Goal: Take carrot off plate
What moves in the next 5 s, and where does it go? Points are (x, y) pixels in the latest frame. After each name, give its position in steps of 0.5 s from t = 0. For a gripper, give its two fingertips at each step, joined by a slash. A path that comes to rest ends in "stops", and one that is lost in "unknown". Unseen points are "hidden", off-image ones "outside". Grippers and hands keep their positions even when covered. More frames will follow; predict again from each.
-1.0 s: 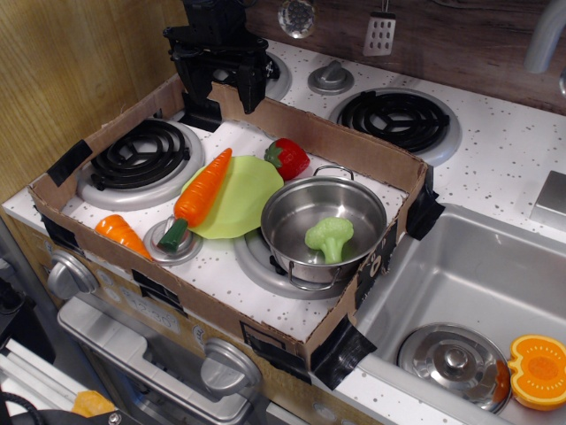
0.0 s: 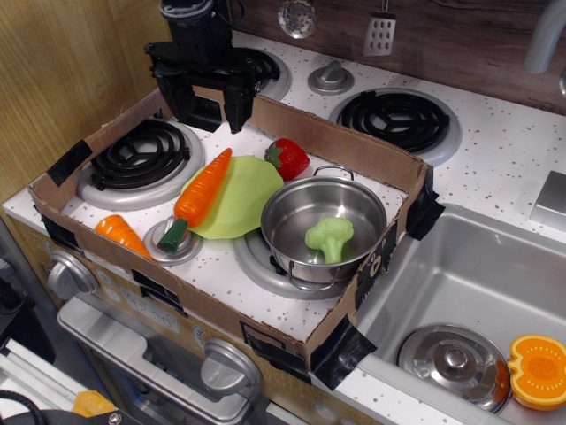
orange toy carrot with green stem: (200, 196) (200, 196) (200, 196) (200, 196) (199, 195) (195, 188) (203, 166) (199, 136) (177, 143) (156, 143) (147, 143)
black robot gripper: (182, 121)/(235, 133) (172, 150)/(227, 165) (167, 182)/(223, 204) (165, 190)/(217, 210) (167, 200)/(212, 217) (175, 198)/(209, 212) (180, 177)/(217, 189) (176, 148)/(213, 161) (159, 151)/(187, 163) (137, 152)/(170, 167) (126, 155)/(165, 172)

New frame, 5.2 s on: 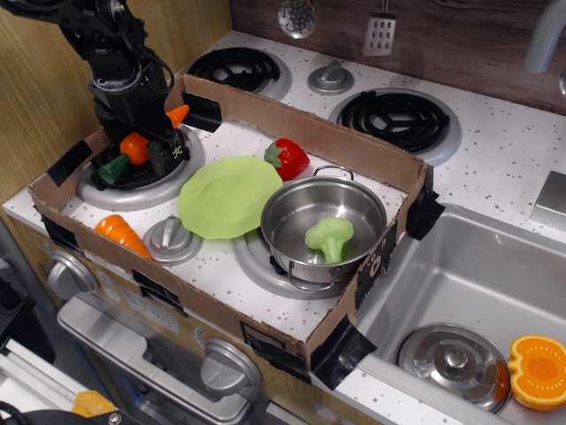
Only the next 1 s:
black robot gripper: (122, 157)/(163, 174) (136, 119)/(180, 147) (145, 96)/(190, 130)

